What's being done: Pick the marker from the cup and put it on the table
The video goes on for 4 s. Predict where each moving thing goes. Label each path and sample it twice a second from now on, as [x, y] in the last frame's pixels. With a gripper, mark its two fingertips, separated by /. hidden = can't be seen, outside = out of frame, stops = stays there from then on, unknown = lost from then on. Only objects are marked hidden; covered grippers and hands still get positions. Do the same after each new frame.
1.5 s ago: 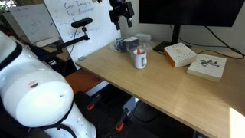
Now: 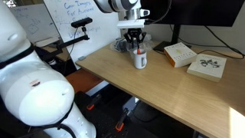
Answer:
marker with orange cap: [139, 57] [139, 57] [139, 57] [139, 57] [138, 56] [139, 41] [143, 44] [146, 64] [144, 70]
gripper: [139, 48]/[133, 48] [140, 51]/[135, 51] [141, 53]/[137, 53] [140, 53]/[138, 52] [140, 50]/[138, 49] [141, 31]/[139, 31] [145, 34]/[143, 34] [151, 59]/[149, 59] [157, 66]/[153, 63]

